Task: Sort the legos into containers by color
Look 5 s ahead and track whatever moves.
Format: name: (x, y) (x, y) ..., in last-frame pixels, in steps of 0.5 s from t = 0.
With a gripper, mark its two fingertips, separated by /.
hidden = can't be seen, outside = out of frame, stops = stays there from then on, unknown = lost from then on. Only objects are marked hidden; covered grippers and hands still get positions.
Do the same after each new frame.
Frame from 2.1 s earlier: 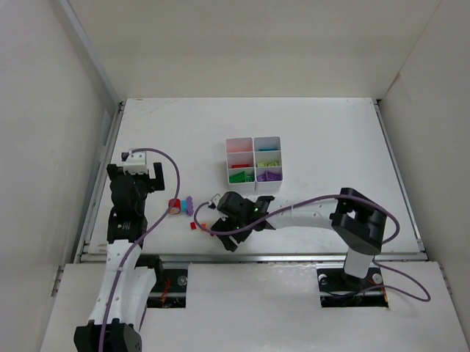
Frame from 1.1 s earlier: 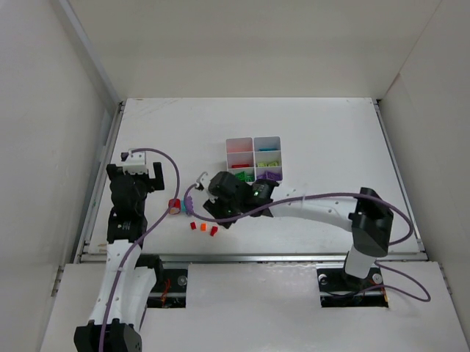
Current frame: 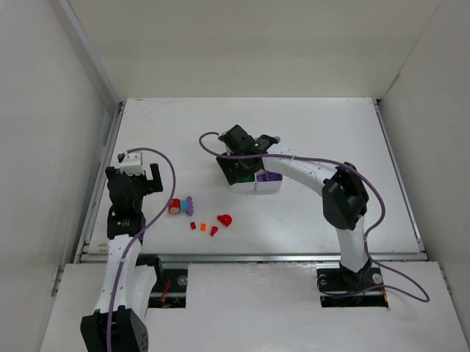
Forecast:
robot's left gripper: (126, 174)/(155, 172) (127, 174)/(156, 172) (128, 174)/(157, 172) (127, 174)/(156, 172) (128, 173)/(157, 172) (132, 149)/(159, 161) (156, 113)/(176, 134) (175, 117)/(196, 136) (174, 127)/(198, 139) (174, 135)/(199, 145) (170, 151)/(195, 161)
robot's right gripper: (230, 182)/(245, 174) (225, 198)/(237, 186) (226, 229)/(234, 216) (221, 224)/(226, 215) (215, 170)/(223, 164) (259, 137)/(268, 134) (264, 134)/(274, 132) (297, 123)/(307, 123) (299, 131)/(310, 130) (275, 140)/(284, 138) (249, 156)/(258, 153)

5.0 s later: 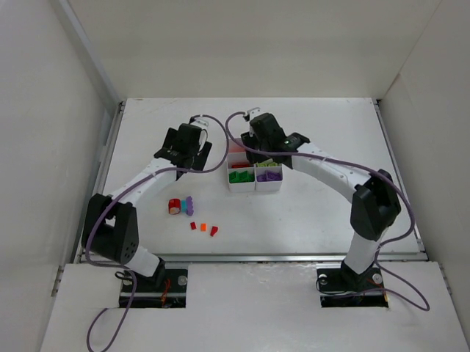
purple scalloped lego: (189, 205) (189, 205) (189, 205) (189, 205) (189, 205) (189, 205) (191, 197) (198, 167) (210, 133) (212, 129) (219, 131)
robot's left gripper: (170, 151)/(195, 161) (161, 159)/(187, 167) (160, 161)/(186, 169) (162, 161)/(188, 170) (168, 169)/(190, 184) (169, 190)/(177, 215) (173, 203)/(176, 210) (178, 156)/(183, 164) (195, 138)/(199, 146) stops
robot's right gripper: (249, 156)/(258, 153) (236, 165)/(245, 160) (237, 165)/(246, 160) (238, 163)/(249, 157) (234, 161)/(251, 150) (234, 155)/(252, 143) (236, 158)/(253, 146) (240, 135)/(260, 123) (214, 140)/(222, 127) (208, 134)/(212, 126) (211, 135)/(213, 131)

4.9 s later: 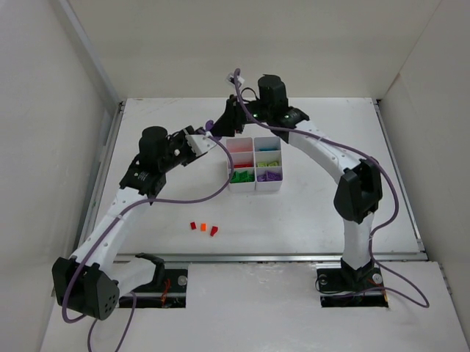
large red cylindrical lego: hidden hidden (208, 158) (220, 159) (232, 159) (238, 160) stops
teal lego brick: hidden (241, 138) (258, 141) (265, 138) (273, 135) (278, 133) (278, 135) (278, 135) (277, 137) (270, 139) hidden
purple scalloped lego: (212, 130) (247, 134) (262, 137) (270, 134) (277, 131) (282, 130) (283, 132) (283, 132) (282, 134) (276, 137) (269, 140)
robot's left gripper: (196, 135)/(201, 143) (182, 143)/(188, 150) (207, 159)/(211, 166) (232, 149)/(235, 156) (236, 150)/(238, 158) (235, 153)/(237, 160) (234, 153)/(236, 161) (233, 160)/(234, 168) (230, 149)/(237, 169) (239, 136)/(242, 154) (251, 139)/(250, 164)
robot's right gripper: (209, 133)/(211, 130) (243, 137)/(247, 135) (263, 136)/(269, 133) (276, 131)/(283, 129) (278, 130)/(286, 128) (279, 131)/(286, 129) (280, 133)/(287, 130) (280, 134)/(287, 131) (280, 134)/(287, 132) (270, 140)/(275, 133) (250, 151)/(251, 141)

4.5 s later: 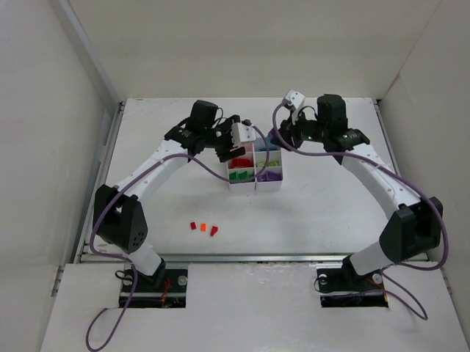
teal lego brick: (269, 139) hidden hidden hidden (237, 157) hidden hidden hidden hidden hidden hidden
purple scalloped lego: (275, 137) (269, 140) (263, 144) (259, 148) (277, 145) (271, 165) (270, 173) stops
robot's left gripper: (239, 136)/(242, 154) (251, 139)/(250, 164) (254, 145)/(253, 157) (253, 148)/(253, 157) (236, 156)/(237, 164) (233, 152)/(235, 160) (232, 151)/(235, 159) (234, 148)/(236, 155) (261, 140)/(264, 147) (266, 134)/(270, 141) (262, 133)/(269, 148)
robot's right gripper: (270, 140)/(275, 133) (250, 151)/(251, 141) (247, 152)/(248, 142) (250, 153)/(251, 143) (274, 147)/(277, 138) (264, 173)/(266, 165) (266, 175)/(270, 161) (269, 168)/(275, 154) (304, 140)/(322, 134) (310, 139)/(330, 133) (310, 139)/(329, 133)

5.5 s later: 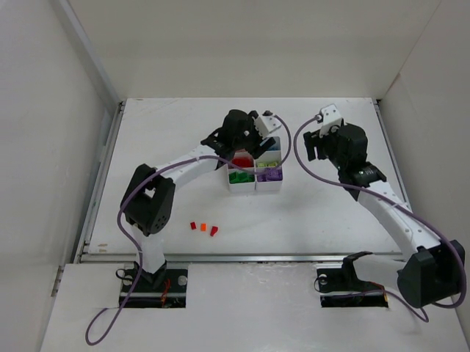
small red wedge lego: (214, 231) (214, 231) (214, 231) (214, 231) (214, 231) (216, 232) hidden hidden hidden hidden (250, 162)
robot's left gripper: (257, 129)/(268, 145) (169, 117)/(189, 125) (142, 170)/(164, 172) (135, 174)/(160, 175) (134, 174)/(161, 174) (133, 174)/(161, 174) (132, 173)/(161, 173) (131, 173)/(159, 173) (130, 174)/(159, 174) (129, 174)/(158, 174) (123, 177)/(151, 174)
robot's right gripper: (305, 142)/(324, 133) (282, 131)/(306, 115) (240, 111)/(266, 96) (218, 216)/(241, 212) (210, 225)/(227, 225) (215, 230)/(218, 230) (217, 198)/(221, 198) (240, 156)/(244, 156) (247, 156)/(251, 155) (233, 164)/(250, 159) (188, 222)/(202, 212)

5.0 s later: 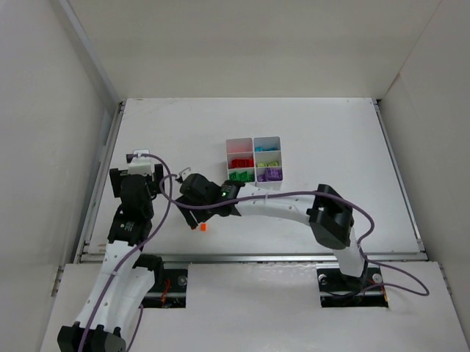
robot's right gripper: (189, 221)/(203, 210) (189, 227)/(199, 220) (193, 225)/(196, 223) (199, 201)/(202, 200) (228, 166)/(231, 165) (232, 167)/(235, 167) (233, 165)/(236, 165) (225, 166)/(239, 163) (203, 186)/(221, 178) (200, 229)/(216, 222) (201, 227)/(204, 226)

